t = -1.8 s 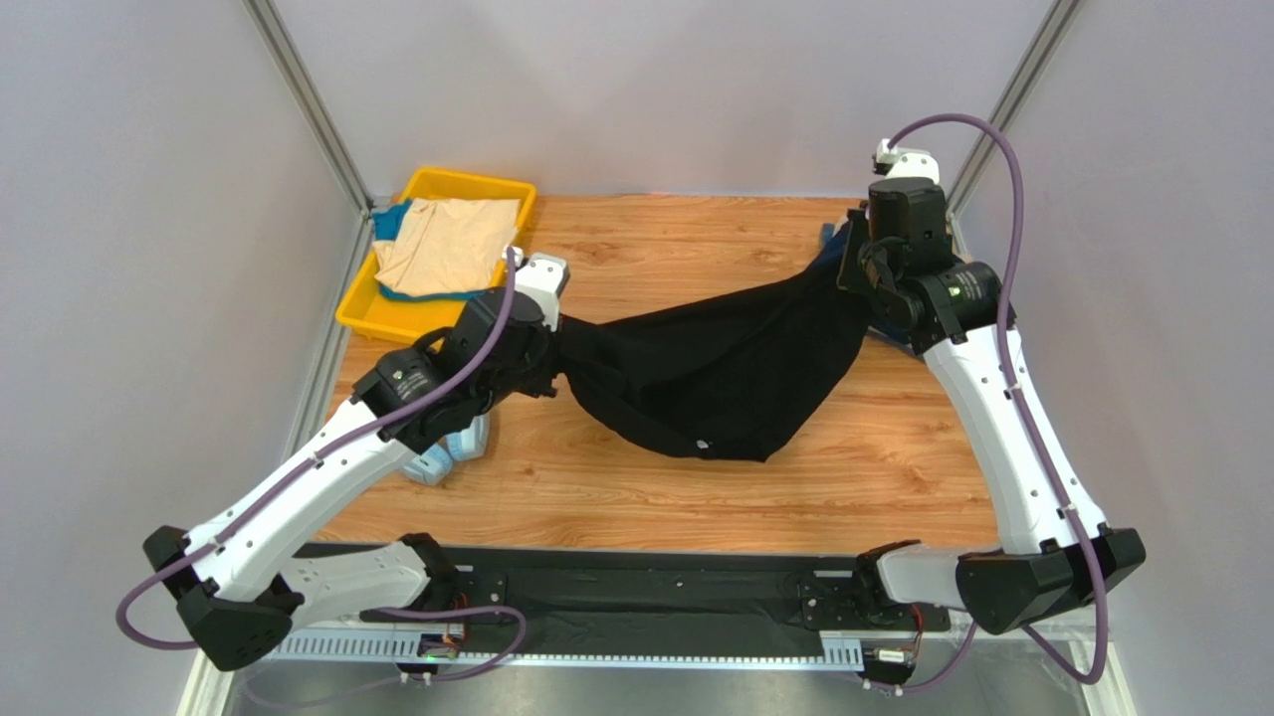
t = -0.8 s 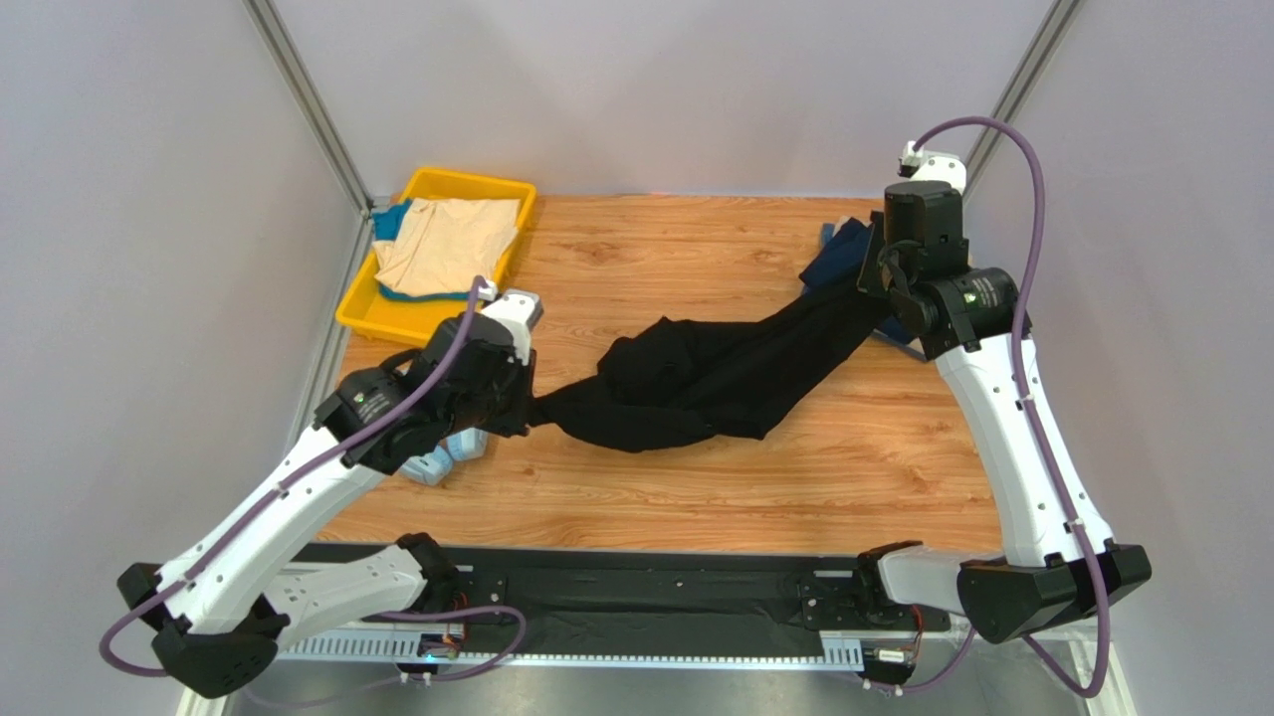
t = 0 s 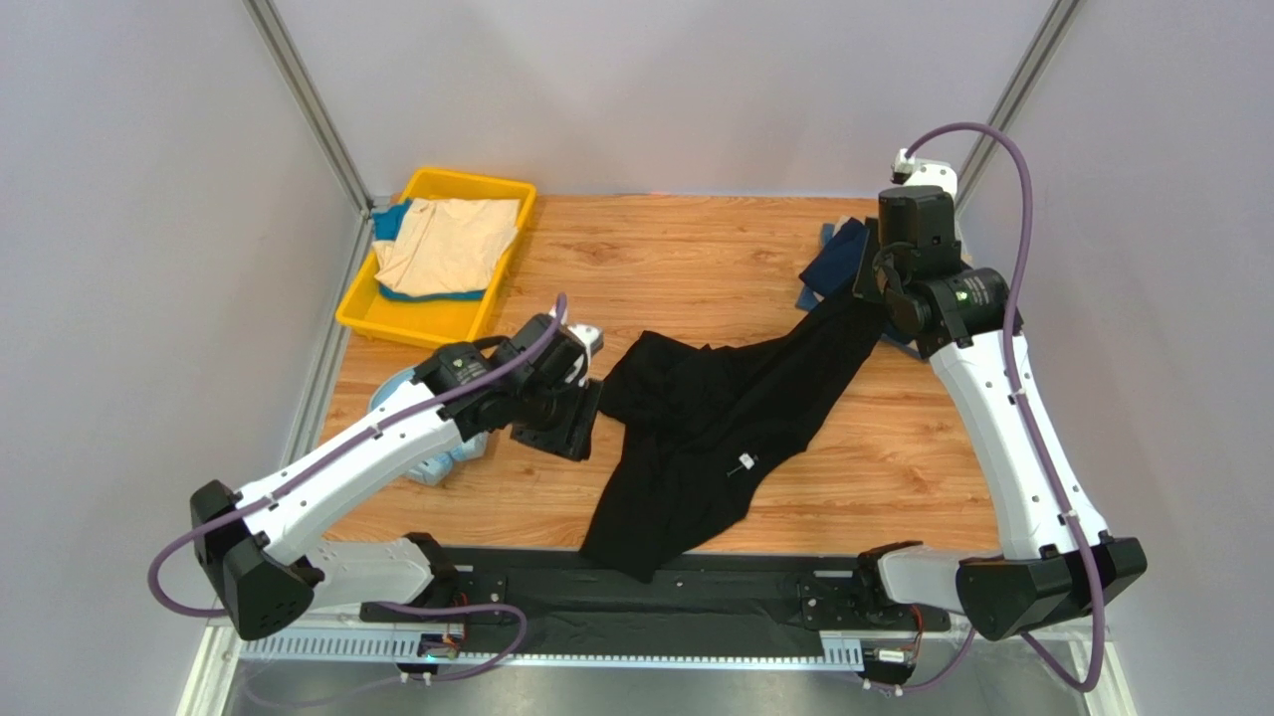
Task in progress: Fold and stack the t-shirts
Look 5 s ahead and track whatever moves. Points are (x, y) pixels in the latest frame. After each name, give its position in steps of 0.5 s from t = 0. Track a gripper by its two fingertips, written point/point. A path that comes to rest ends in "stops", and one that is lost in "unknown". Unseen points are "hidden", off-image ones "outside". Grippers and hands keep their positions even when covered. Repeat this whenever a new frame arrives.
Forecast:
black t-shirt: (717, 420) (717, 420) (717, 420) (717, 420) (717, 420) (715, 419) (706, 410) (685, 394) (666, 376) (698, 366) (701, 379)
robot's left gripper: (558, 444)/(588, 454) (637, 404)/(660, 416) (697, 389)/(719, 404) (706, 397)/(727, 412) (726, 410)/(726, 410) (702, 387)/(702, 387) (611, 323)/(611, 323) (494, 294)/(494, 294) (440, 276)/(440, 276) (434, 272)/(434, 272) (433, 288)/(433, 288)
robot's right gripper: (880, 273)/(880, 273) (869, 276)/(869, 276) (867, 277)/(867, 277) (867, 279)/(867, 279) (868, 279)/(868, 279) (867, 282)/(867, 282) (869, 285)/(869, 285) (888, 283)/(888, 283) (909, 268)/(909, 268) (966, 233)/(967, 233) (989, 221)/(990, 221)

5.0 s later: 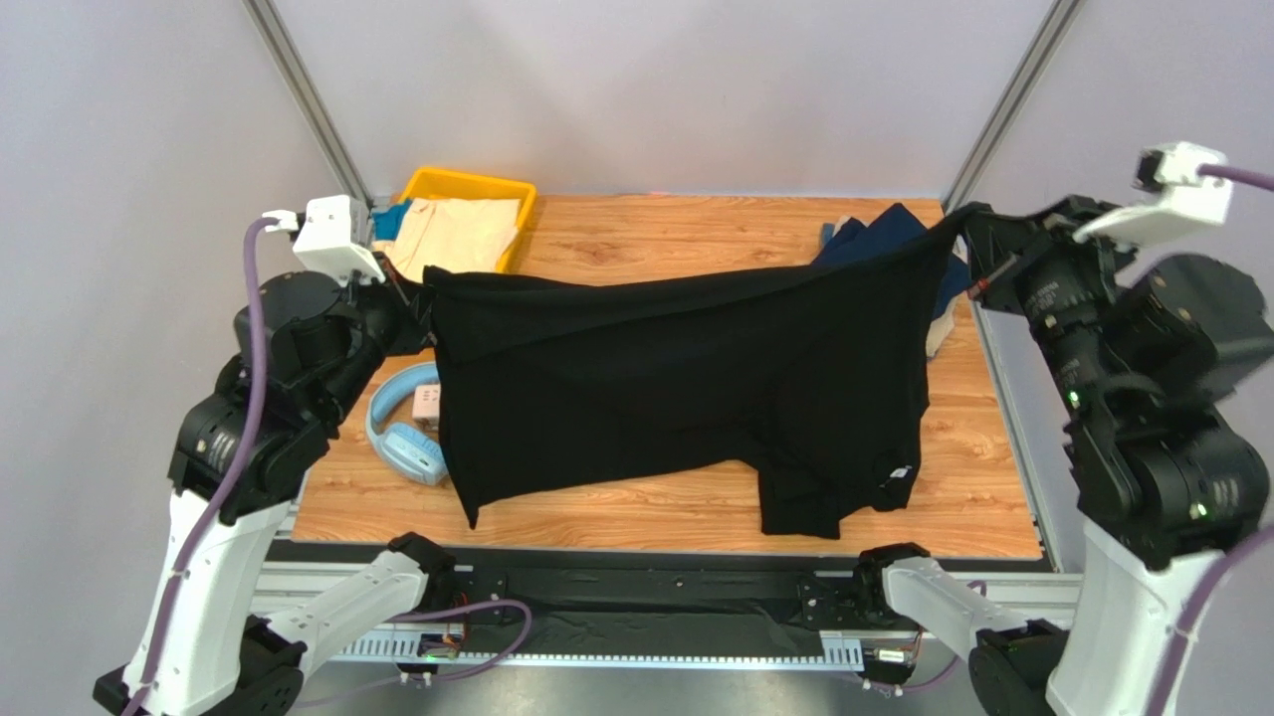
black t-shirt: (697, 382) (689, 384) (677, 364) (708, 291) (745, 365) (709, 392) (683, 408) (670, 414) stops
robot's left gripper: (434, 285)/(434, 285) (495, 295)/(495, 295) (483, 261)/(483, 261) (434, 239)/(434, 239) (420, 287)/(420, 287) (457, 291)/(457, 291) (492, 322)/(492, 322) (497, 319)/(497, 319) (498, 288)/(515, 287) (510, 329)/(527, 327) (515, 345)/(532, 343)
robot's right gripper: (976, 213)/(976, 213) (844, 218)/(845, 218) (838, 206)/(838, 206) (991, 155)/(991, 155) (1056, 233)/(1057, 233) (926, 182)/(926, 182) (830, 242)/(830, 242) (816, 266)/(816, 266) stops

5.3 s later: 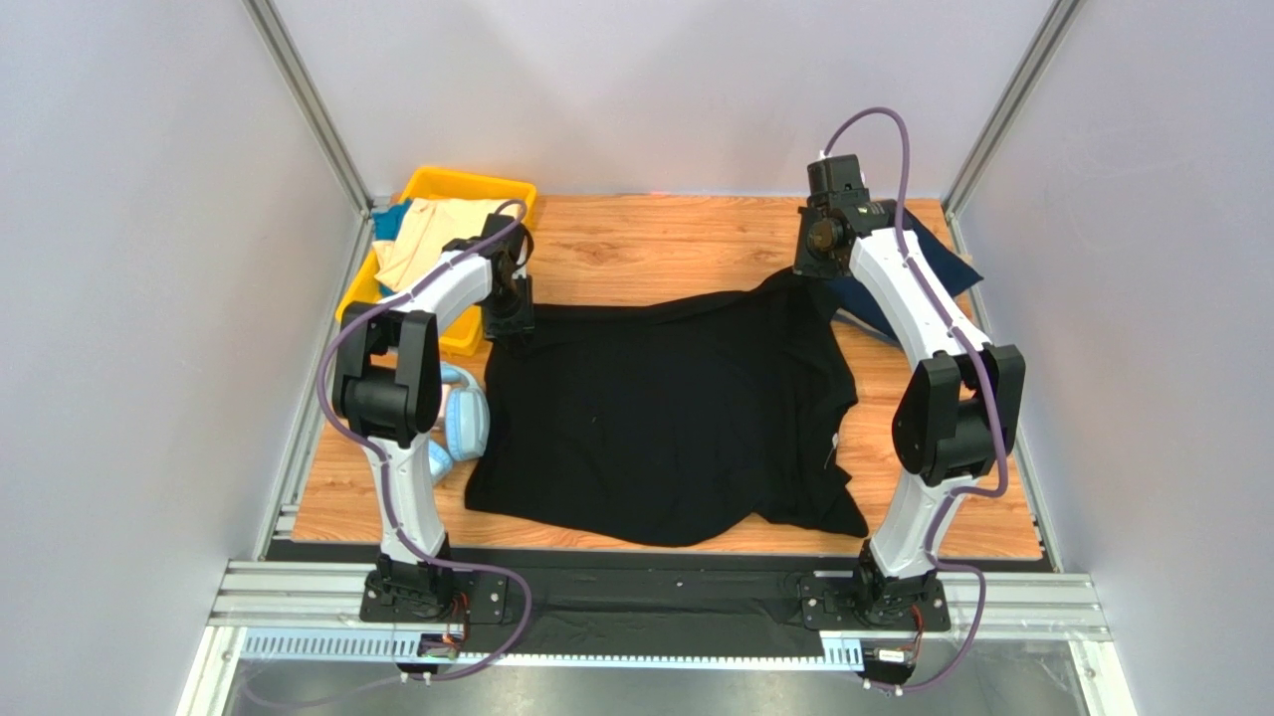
robot's left gripper: (509, 344)/(526, 343) (511, 349)/(525, 348) (519, 348)/(519, 348) (518, 349)/(518, 349) (517, 321)/(517, 321) (514, 302)/(519, 302) (511, 330)/(527, 329) stops

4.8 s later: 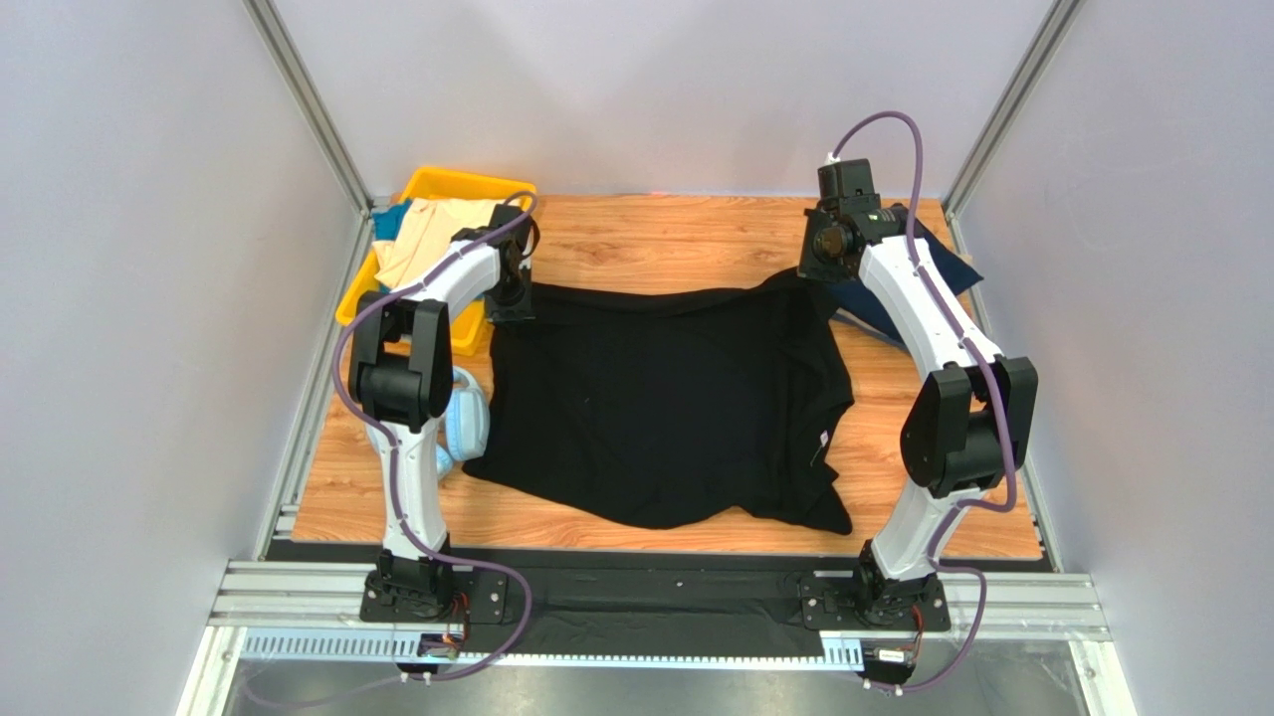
robot's left gripper: (515, 332)/(515, 332) (512, 332)/(519, 332) (520, 335)/(520, 335) (519, 308)/(519, 308) (514, 293)/(514, 293) (499, 234)/(499, 234) (511, 251)/(515, 251) (531, 271)/(545, 270) (538, 276)/(552, 275) stops
robot's right gripper: (812, 275)/(812, 275) (812, 276)/(812, 276) (812, 277)/(812, 277) (812, 277)/(812, 277) (815, 272)/(815, 272) (820, 248)/(820, 248) (828, 247)/(828, 247) (821, 255)/(821, 255) (818, 263)/(818, 263) stops

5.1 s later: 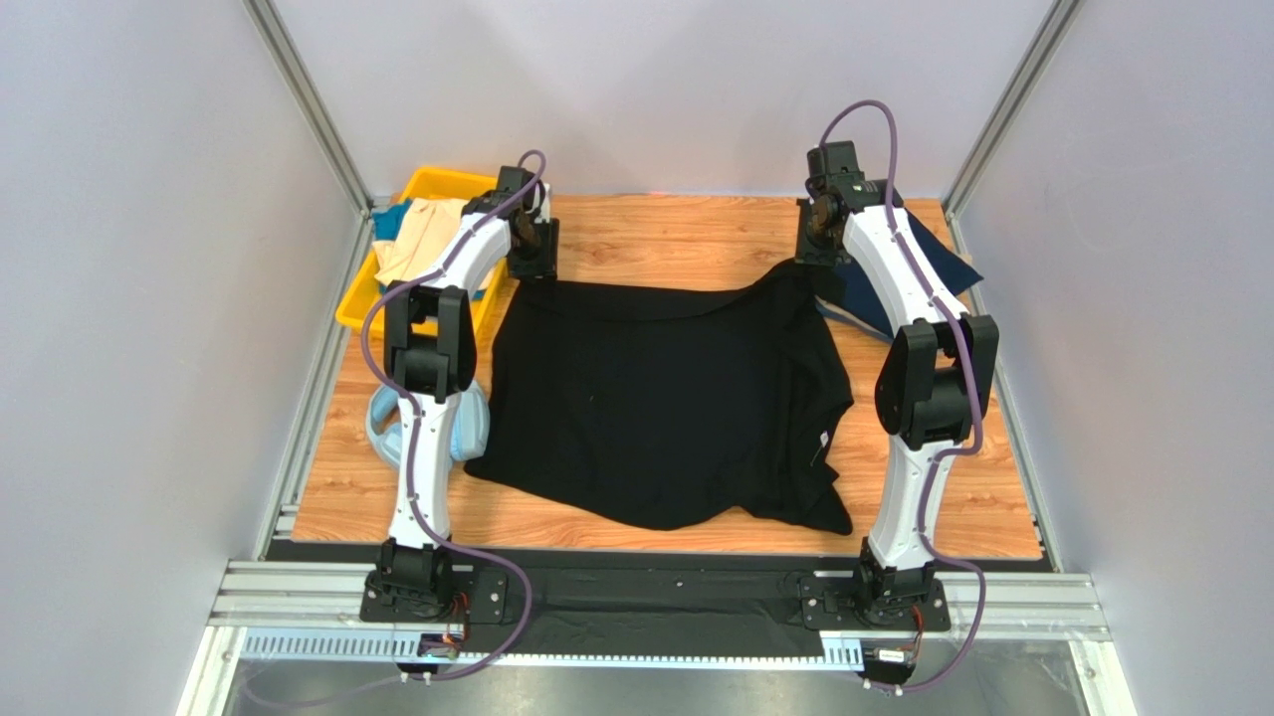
black t-shirt: (667, 396) (667, 396) (667, 395) (667, 391) (667, 383) (667, 375) (664, 366) (678, 353) (715, 355) (737, 430) (698, 446)
robot's left gripper: (538, 280)/(557, 280) (557, 279)/(557, 279) (553, 281)/(553, 281) (528, 244)/(528, 244) (517, 243)/(517, 243) (507, 233)/(507, 233) (502, 220)/(502, 220) (479, 197)/(479, 197) (427, 244)/(427, 244) (408, 341)/(408, 341) (425, 292)/(425, 292)
robot's right gripper: (813, 267)/(813, 267) (812, 268)/(812, 268) (811, 271)/(811, 271) (817, 270)/(817, 270) (831, 245)/(832, 245) (833, 234)/(833, 234) (831, 222)/(831, 222) (869, 199)/(869, 199) (985, 255)/(985, 255) (1040, 383)/(1040, 383) (994, 306)/(994, 306)

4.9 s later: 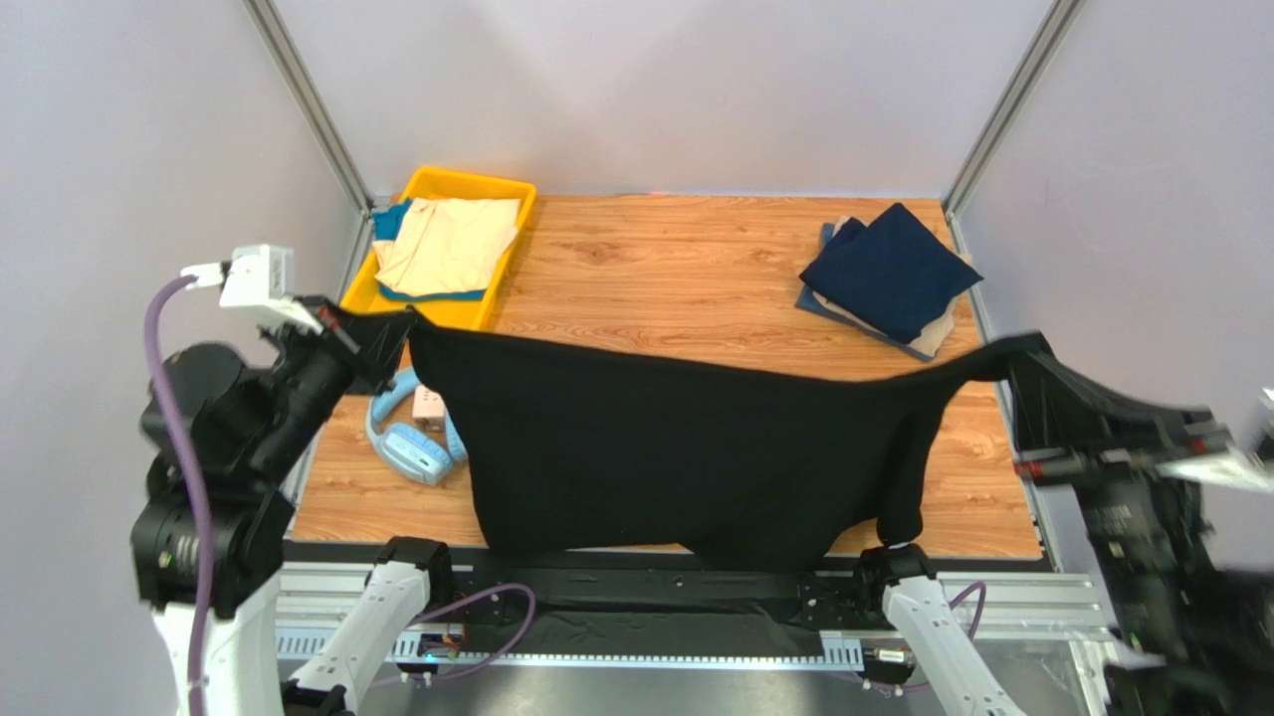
black t-shirt: (701, 450) (687, 431) (679, 426) (675, 418) (677, 421) (677, 436) (679, 451) stops
robot's left gripper: (412, 307)/(412, 307) (504, 280)/(504, 280) (506, 277)/(506, 277) (492, 272)/(492, 272) (488, 287)/(488, 287) (489, 312)/(489, 312) (494, 347)/(494, 347) (493, 370)/(493, 370) (484, 366)/(494, 364) (524, 345)/(534, 344) (542, 383)/(551, 383)
robot's right gripper: (1019, 337)/(1020, 337) (861, 271)/(861, 271) (851, 287)/(851, 287) (846, 299)/(847, 299) (851, 298)/(851, 298) (852, 339)/(852, 339) (847, 383)/(847, 383) (832, 393)/(833, 393) (823, 410)/(824, 410) (822, 407)/(829, 409) (828, 391)/(857, 400)

